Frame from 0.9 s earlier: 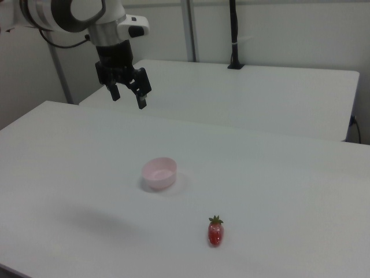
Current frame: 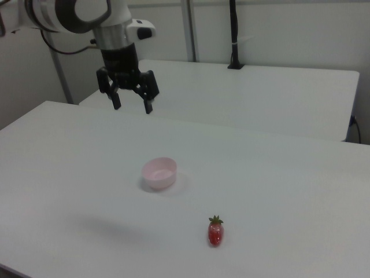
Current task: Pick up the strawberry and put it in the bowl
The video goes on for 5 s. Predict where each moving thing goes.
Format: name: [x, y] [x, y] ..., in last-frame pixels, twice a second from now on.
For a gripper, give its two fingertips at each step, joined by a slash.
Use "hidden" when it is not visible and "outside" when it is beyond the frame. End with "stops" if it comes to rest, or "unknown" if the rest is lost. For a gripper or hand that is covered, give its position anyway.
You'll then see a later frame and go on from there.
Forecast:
red strawberry: [216, 232] [216, 232] [216, 232] [216, 231] [209, 227] [186, 199] [157, 162] [158, 165] [163, 173] stops
black robot gripper: [117, 108]/[149, 113] [158, 170]/[192, 174] [191, 222]/[227, 226] [195, 231]/[228, 235] [199, 228]/[218, 232] [181, 200]/[194, 204] [153, 162]/[164, 167] [145, 145]/[160, 154] [140, 131]/[159, 144] [131, 121]/[152, 132] [122, 110]/[145, 120]

